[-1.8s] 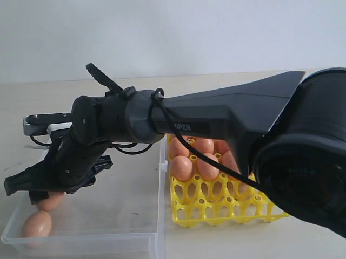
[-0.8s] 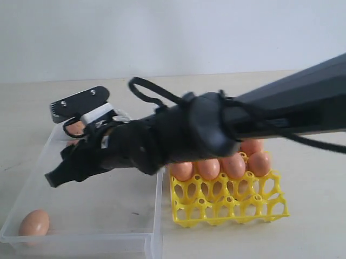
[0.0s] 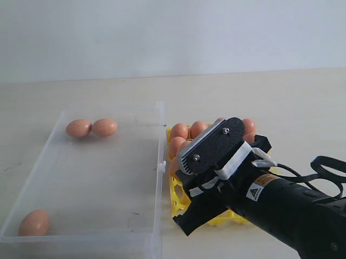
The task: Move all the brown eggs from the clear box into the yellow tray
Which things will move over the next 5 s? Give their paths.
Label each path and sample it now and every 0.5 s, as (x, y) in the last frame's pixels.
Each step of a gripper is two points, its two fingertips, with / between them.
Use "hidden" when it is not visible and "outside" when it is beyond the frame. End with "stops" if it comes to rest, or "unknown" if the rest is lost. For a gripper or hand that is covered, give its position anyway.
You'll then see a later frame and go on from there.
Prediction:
brown egg: (181, 167) hidden (181, 185) (184, 188) (185, 191) stops
robot's right gripper: (178, 177)/(202, 155) (177, 198)/(199, 174) (176, 201)/(198, 178) (177, 208)/(200, 188) (175, 203)/(202, 182) (110, 135)/(110, 135) (59, 191)/(89, 173) (13, 218)/(53, 206) (8, 219)/(45, 208) (19, 223)/(54, 210) (19, 233)/(53, 220)

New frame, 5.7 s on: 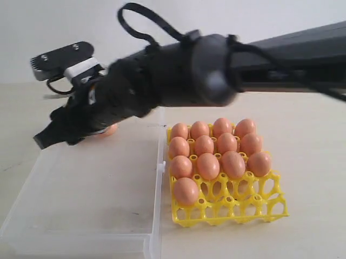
brown egg: hidden hidden hidden (214, 168) (211, 181) (213, 186) (213, 189) stops
robot's right gripper: (60, 130)/(87, 115) (205, 163)/(232, 146) (210, 179)/(236, 166) (198, 180)/(224, 169) (198, 194)/(222, 177) (208, 154)/(218, 147) (99, 125)/(100, 123) (93, 142)/(100, 113) (95, 140)/(102, 112) (102, 136)/(108, 116) (90, 99)/(107, 82)

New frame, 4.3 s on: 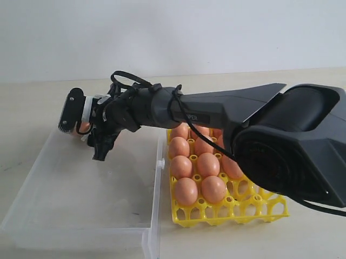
brown egg: hidden hidden (149, 93) (237, 161) (238, 169) (239, 176) (239, 181) (239, 186) hidden hidden hidden
robot's right gripper: (95, 139)/(103, 112) (102, 131)/(112, 113) (139, 104)/(163, 90) (223, 163)/(250, 156) (228, 170)/(254, 167) (221, 172)/(261, 167) (155, 105)/(155, 105) (76, 128)/(100, 98) (64, 139)/(83, 113) (68, 136)/(85, 111) (73, 141)/(87, 121)

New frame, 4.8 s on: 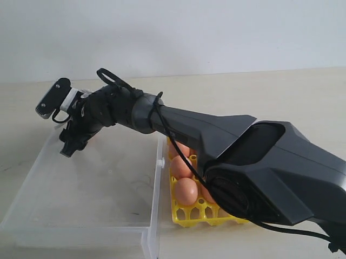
brown egg: hidden hidden hidden (238, 137) (257, 159) (267, 175) (265, 183) (265, 186) stops
robot's right gripper: (70, 139)/(86, 115) (73, 143)/(87, 123) (71, 92)/(95, 74) (252, 166)/(285, 159) (257, 173)/(289, 170) (251, 178)/(282, 176) (258, 175)/(283, 172) (271, 91)/(271, 91) (307, 42)/(307, 42) outside outside

